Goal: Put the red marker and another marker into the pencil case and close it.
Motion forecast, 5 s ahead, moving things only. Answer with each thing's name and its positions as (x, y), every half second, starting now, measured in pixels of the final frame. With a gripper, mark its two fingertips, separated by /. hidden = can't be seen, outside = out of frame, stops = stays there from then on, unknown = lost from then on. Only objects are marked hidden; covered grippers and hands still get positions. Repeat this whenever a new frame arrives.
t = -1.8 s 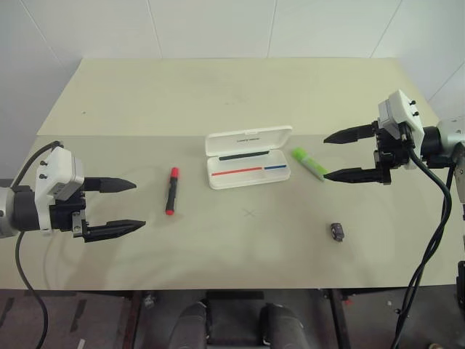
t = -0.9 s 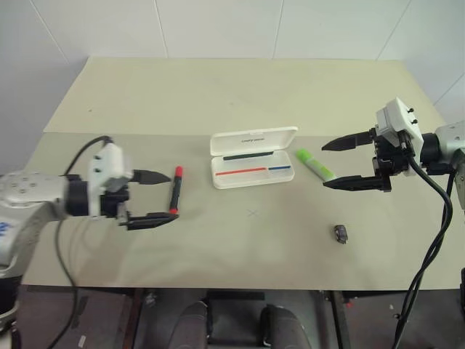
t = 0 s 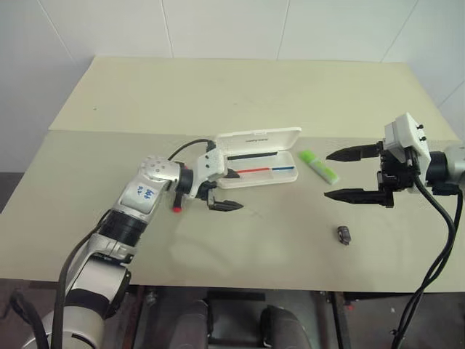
white pencil case: (256, 159) (256, 159) (258, 159) (243, 159) (258, 198) (257, 210) (257, 210) (256, 210) stops
left gripper: (240, 177)/(243, 207) (243, 179)/(247, 206) (242, 181)/(244, 190) (228, 186)/(231, 193) (236, 222)/(238, 228) (238, 236)/(238, 246) (241, 228)/(241, 265) (188, 185)/(200, 220) (134, 142)/(159, 176) (122, 133)/(153, 157) (159, 172)/(186, 177)
right gripper: (325, 158)/(324, 194) (330, 159)/(326, 196) (330, 159)/(326, 194) (333, 158)/(328, 193) (334, 161)/(329, 196) (335, 163)/(330, 198) (336, 160)/(330, 194) (333, 157)/(328, 191) (331, 153)/(327, 187) stops

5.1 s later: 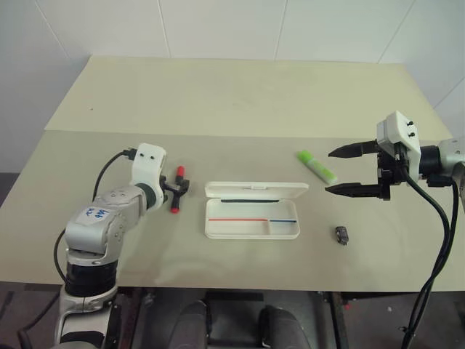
red and black marker: (177, 190) (181, 189) (179, 188) (176, 165) (197, 193) (222, 209) (237, 217) (242, 220) (237, 225) (238, 225) (237, 215)
left gripper: (163, 178)/(188, 182) (171, 185)/(198, 187) (179, 181)/(187, 185) (184, 157)/(188, 164) (209, 185)/(210, 196) (234, 206)/(233, 213) (246, 214)/(246, 221) (250, 216)/(250, 224) (245, 221)/(245, 229) (245, 221)/(245, 229) (244, 211)/(245, 219)
right gripper: (328, 155)/(325, 189) (331, 155)/(328, 189) (332, 155)/(328, 189) (334, 150)/(329, 185) stops

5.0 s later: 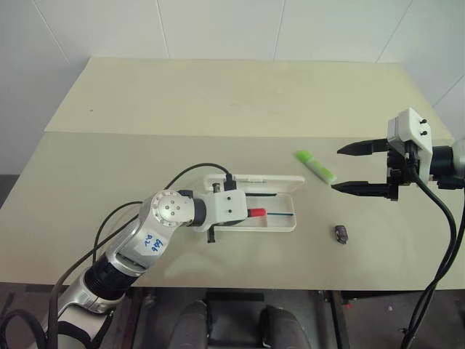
white pencil case: (251, 203) (252, 202) (251, 202) (250, 203) (251, 206) (249, 206) (247, 206) (245, 206) (246, 206) (245, 206) (241, 206)
red and black marker: (237, 215) (236, 207) (237, 205) (234, 204) (236, 207) (236, 210) (232, 210) (231, 209) stops
green highlighter: (315, 167) (317, 167) (315, 167) (315, 167) (316, 167) (315, 167) (312, 166) (308, 166) (302, 154) (264, 189) (245, 225)
small dark pencil sharpener: (341, 234) (341, 234) (341, 234) (341, 234) (341, 234) (341, 234) (338, 233) (336, 232) (336, 232) (336, 232) (332, 230)
left gripper: (244, 211)/(245, 219) (243, 202)/(244, 210) (244, 201)/(245, 209) (242, 198)/(243, 207) (245, 194)/(248, 225) (241, 193)/(247, 229) (211, 175)/(222, 215) (182, 176)/(194, 215) (165, 177)/(177, 214) (156, 195)/(166, 230) (162, 202)/(170, 237)
right gripper: (336, 152)/(331, 186) (336, 152)/(331, 186) (336, 153)/(331, 188) (336, 153)/(331, 188) (335, 153)/(329, 187) (337, 155)/(325, 180) (329, 161)/(313, 178) (322, 167)/(311, 178) (319, 157)/(312, 168) (283, 184)/(283, 202) (260, 217)/(263, 232)

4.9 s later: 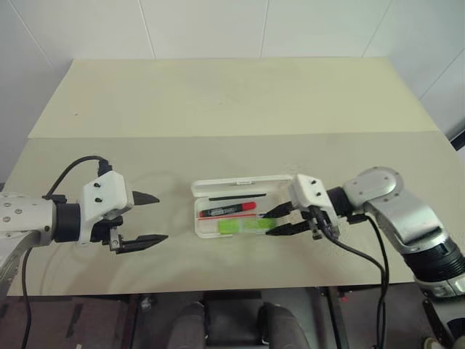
green highlighter: (247, 225) (236, 225) (230, 225) stops
small dark pencil sharpener: (332, 230) (332, 230) (333, 230) (332, 230) (332, 230) (333, 230) (333, 230) (317, 221) (290, 217) (273, 220) (272, 221)
left gripper: (160, 201)/(169, 236) (169, 206)/(178, 242) (169, 205)/(179, 241) (183, 202)/(190, 238) (195, 201)/(200, 237) (200, 201)/(205, 236) (201, 199)/(206, 233) (201, 197)/(205, 232) (200, 195)/(205, 230) (196, 195)/(203, 230) (189, 176)/(199, 210)
right gripper: (262, 217)/(265, 233) (251, 217)/(252, 231) (242, 206)/(244, 234) (298, 202)/(295, 232) (344, 202)/(331, 228) (348, 212)/(328, 230) (334, 222)/(322, 232) (311, 215)/(307, 221) (284, 213)/(281, 217) (268, 210)/(264, 221) (283, 210)/(279, 234)

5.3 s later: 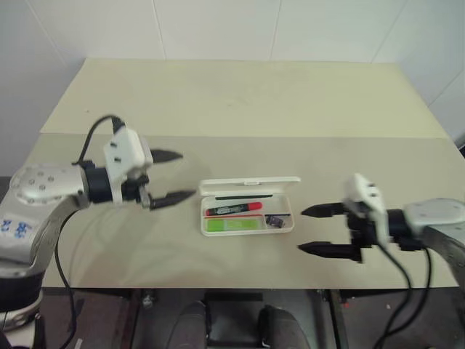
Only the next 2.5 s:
white pencil case: (248, 206) (246, 206) (246, 209) (246, 213) (243, 214) (240, 214)
left gripper: (183, 156)/(196, 191) (201, 129)/(212, 147) (221, 165)/(223, 168) (218, 197)/(220, 200) (202, 201)/(203, 205) (174, 201)/(175, 206)
right gripper: (300, 213)/(297, 246) (327, 153)/(321, 193) (323, 139)/(316, 182) (321, 147)/(314, 188) (319, 165)/(313, 200) (320, 172)/(315, 203)

